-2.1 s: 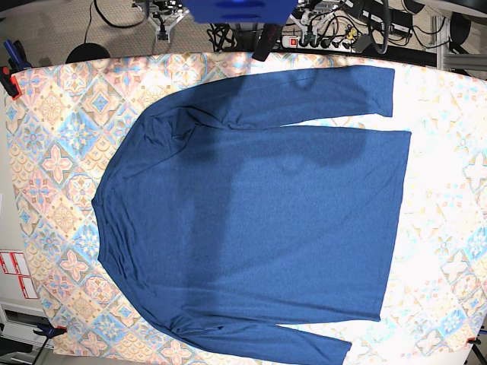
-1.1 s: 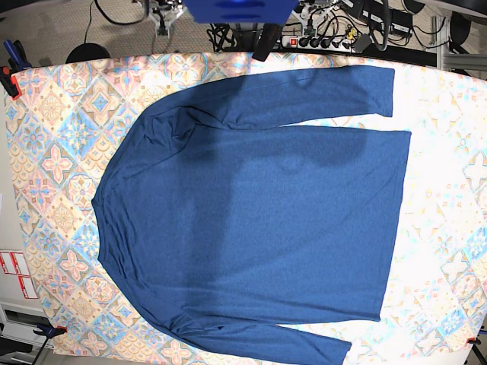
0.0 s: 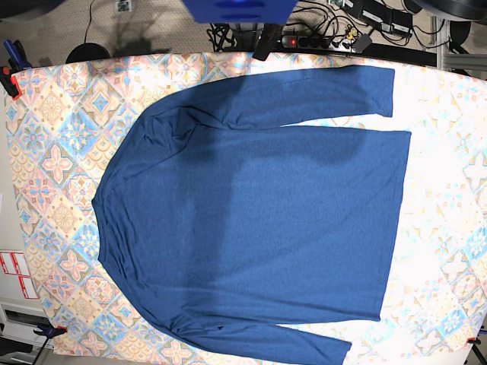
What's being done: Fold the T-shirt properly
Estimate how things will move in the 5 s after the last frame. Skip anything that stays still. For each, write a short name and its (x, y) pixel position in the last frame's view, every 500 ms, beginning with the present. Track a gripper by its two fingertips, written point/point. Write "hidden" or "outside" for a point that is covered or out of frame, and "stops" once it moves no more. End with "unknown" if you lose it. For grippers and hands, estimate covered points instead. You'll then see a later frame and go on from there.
robot's left gripper: outside (334, 5)/(333, 5) (356, 41)/(353, 41) (366, 60)/(356, 64) (362, 63)/(353, 71) (363, 66)/(355, 75) (363, 62)/(356, 72) (362, 77)/(356, 85) (359, 82)/(359, 83) stops
robot's right gripper: outside (88, 9)/(88, 9) (83, 46)/(82, 46) (97, 77)/(93, 77) (105, 81)/(98, 81) (105, 84)/(98, 84) (105, 84)/(97, 84) (105, 84)/(97, 84) (116, 86)/(108, 87) (140, 121)/(122, 119) (142, 113)/(125, 110)

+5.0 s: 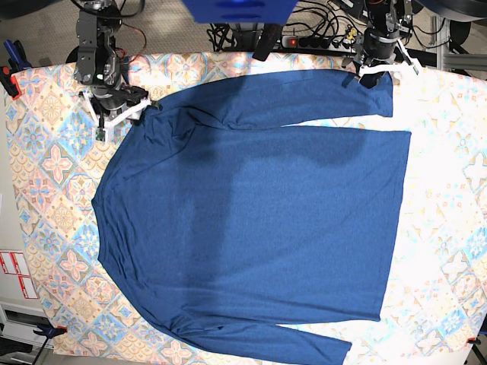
blue long-sleeved T-shirt: (254, 214) (254, 214) (254, 214) (254, 214) (254, 214) (254, 215) (254, 217) (254, 225) (253, 234) stops
robot's left gripper: (359, 82)/(359, 83) (359, 82)/(359, 83) (359, 82)/(359, 83) (359, 82)/(359, 83) (359, 82)/(359, 83) (359, 83)/(359, 84) (372, 102)/(372, 103) (401, 144)/(400, 144) (395, 166)/(394, 166) (379, 147)/(370, 158) (382, 124)/(370, 136)
robot's right gripper: (142, 113)/(125, 110) (147, 121)/(130, 118) (148, 126)/(132, 123) (158, 127)/(142, 123) (159, 126)/(144, 121) (150, 123)/(149, 123) (151, 136)/(150, 136) (151, 155)/(150, 155) (149, 172)/(149, 172) stops

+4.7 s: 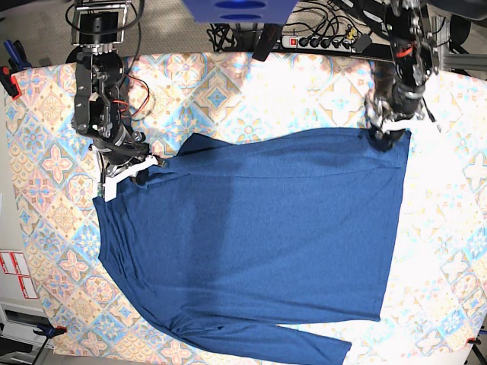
blue long-sleeved T-shirt: (253, 237) (253, 237) (253, 237) (251, 233) (250, 232) (247, 256) (247, 262) stops
robot's left gripper: (386, 134)/(374, 147) (379, 119)/(368, 132) (375, 134)/(365, 148) (368, 152)/(367, 153) (374, 140)/(374, 140) (380, 191)/(379, 192) (385, 222)/(384, 223) (385, 227)/(385, 228) (390, 199)/(378, 215) (384, 177)/(372, 194) (382, 181)/(372, 199)
robot's right gripper: (148, 171)/(148, 171) (149, 169)/(148, 169) (149, 169)/(148, 169) (149, 169)/(148, 169) (129, 146)/(128, 146) (126, 192)/(125, 191) (128, 215)/(127, 215) (129, 214)/(124, 210) (123, 203)/(112, 197) (128, 198)/(115, 190) (128, 199)/(114, 191)

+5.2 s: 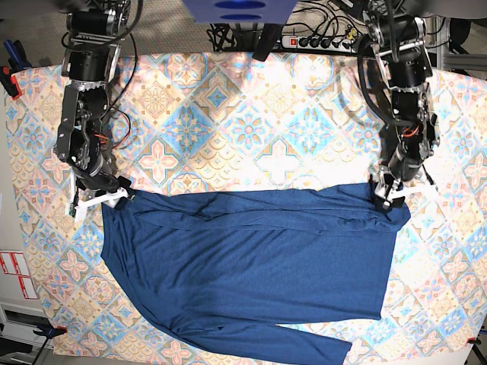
blue long-sleeved T-shirt: (250, 265) (250, 265) (250, 265) (249, 264) (245, 258) (239, 247) (233, 226) (227, 205) (226, 191) (225, 181) (226, 180)
robot's left gripper: (385, 188)/(376, 207) (380, 188)/(379, 191) (379, 186)/(379, 187) (379, 187)/(379, 188) (387, 179)/(387, 180) (384, 173)/(383, 174) (382, 142)/(381, 143) (382, 102)/(381, 102) (387, 89)/(386, 90) (387, 91)/(386, 92) (391, 75)/(382, 81)
robot's right gripper: (128, 199)/(114, 190) (140, 194)/(128, 184) (133, 198)/(125, 184) (134, 202)/(132, 199) (111, 192)/(111, 190) (101, 179)/(101, 177) (89, 152)/(89, 151) (85, 126)/(84, 125) (80, 113)/(80, 111) (77, 117)/(74, 106) (66, 127)/(62, 114)

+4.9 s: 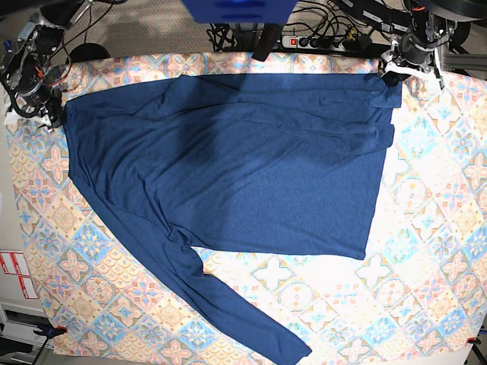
blue long-sleeved T-shirt: (226, 180) (226, 180) (226, 180) (226, 180) (226, 180) (226, 180) (225, 180) (224, 179) (221, 176) (219, 172) (218, 171)
robot's left gripper: (391, 73)/(382, 78) (405, 138)/(395, 143) (416, 217)/(408, 226) (374, 245)/(364, 252) (371, 227)/(362, 234) (363, 224)/(353, 230) (341, 223)/(334, 227) (329, 215)/(328, 215) (338, 208)/(337, 209) (353, 193)/(353, 193) (357, 197)/(356, 197)
robot's right gripper: (67, 122)/(63, 109) (61, 173)/(54, 161) (104, 220)/(91, 212) (105, 220)/(91, 212) (104, 218)/(91, 211) (105, 217)/(91, 209) (104, 217)/(91, 210) (113, 213)/(99, 206) (120, 217)/(98, 216) (118, 211)/(98, 216) (105, 221)/(104, 222)

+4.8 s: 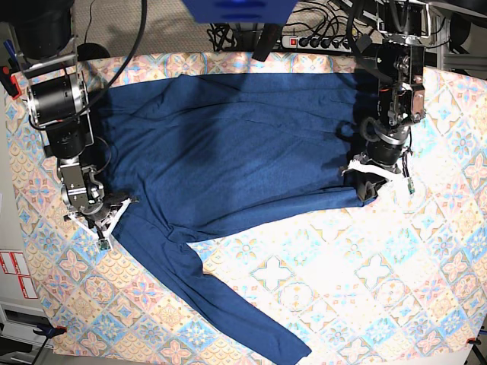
blue long-sleeved T-shirt: (218, 171) (218, 171) (218, 171) (218, 171) (218, 171) (218, 171) (218, 168) (217, 164) (215, 154) (213, 151) (212, 149)
robot's left gripper: (357, 194)/(356, 195) (357, 198)/(356, 199) (356, 198)/(355, 198) (355, 198)/(354, 199) (355, 199)/(354, 199) (355, 198)/(354, 199) (357, 199)/(356, 199) (363, 188)/(362, 188) (379, 164)/(378, 164) (378, 153)/(377, 154) (380, 145)/(379, 145)
robot's right gripper: (110, 212)/(109, 212) (98, 214)/(98, 214) (116, 219)/(94, 222) (117, 209)/(95, 215) (110, 211)/(97, 214) (115, 217)/(114, 217) (106, 211)/(106, 211) (87, 181)/(86, 181) (77, 168)/(76, 168) (79, 156)/(79, 156) (76, 149)/(76, 149)

